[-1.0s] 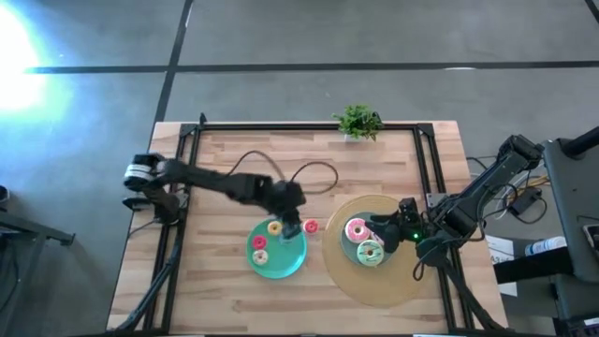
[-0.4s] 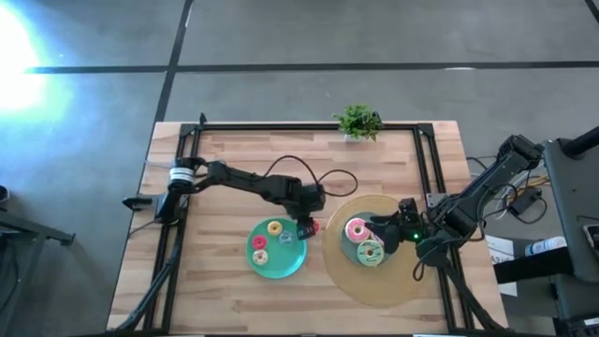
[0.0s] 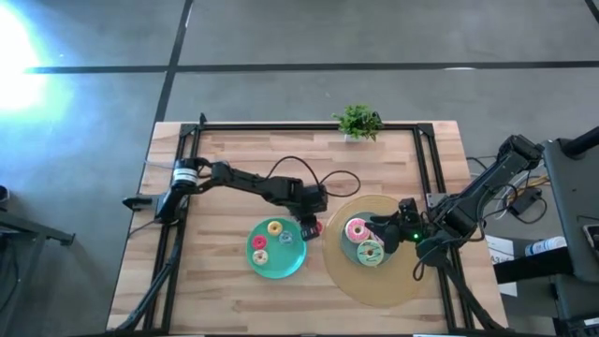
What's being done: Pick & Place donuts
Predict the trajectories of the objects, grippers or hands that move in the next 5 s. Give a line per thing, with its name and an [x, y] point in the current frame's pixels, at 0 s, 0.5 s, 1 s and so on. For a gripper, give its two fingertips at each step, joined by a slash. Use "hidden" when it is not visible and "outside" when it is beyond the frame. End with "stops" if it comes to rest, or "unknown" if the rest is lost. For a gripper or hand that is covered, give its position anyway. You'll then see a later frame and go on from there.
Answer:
small pink-red donut: [314, 227] [293, 234] [276, 258] [276, 254] stops
robot's left gripper: [317, 223]/[317, 224] [295, 228]/[295, 228] [276, 256]/[276, 258] [271, 242]/[272, 249] [280, 228]/[279, 235] [261, 187]/[260, 193] [242, 185]/[242, 190] [239, 183]/[239, 188] [237, 190]/[237, 195] stops
robot's right gripper: [366, 224]/[370, 219] [366, 224]/[370, 219] [366, 225]/[370, 219] [366, 226]/[370, 220] [359, 247]/[358, 237] [365, 218]/[357, 210] [359, 203]/[358, 196] [360, 205]/[361, 198] [372, 194]/[370, 187] [409, 179]/[401, 171] [409, 179]/[401, 171]

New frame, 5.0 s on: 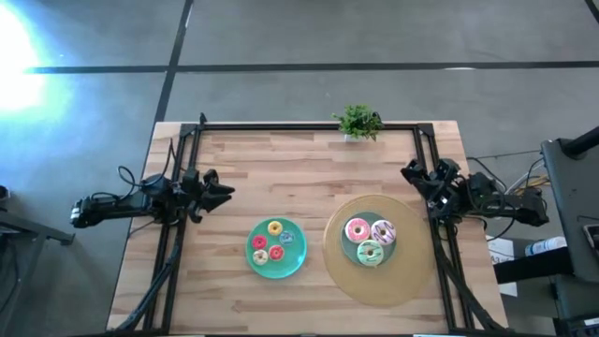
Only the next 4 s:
robot's right gripper: [409, 179]/[401, 171] [384, 198]/[382, 185] [378, 200]/[378, 187] stops

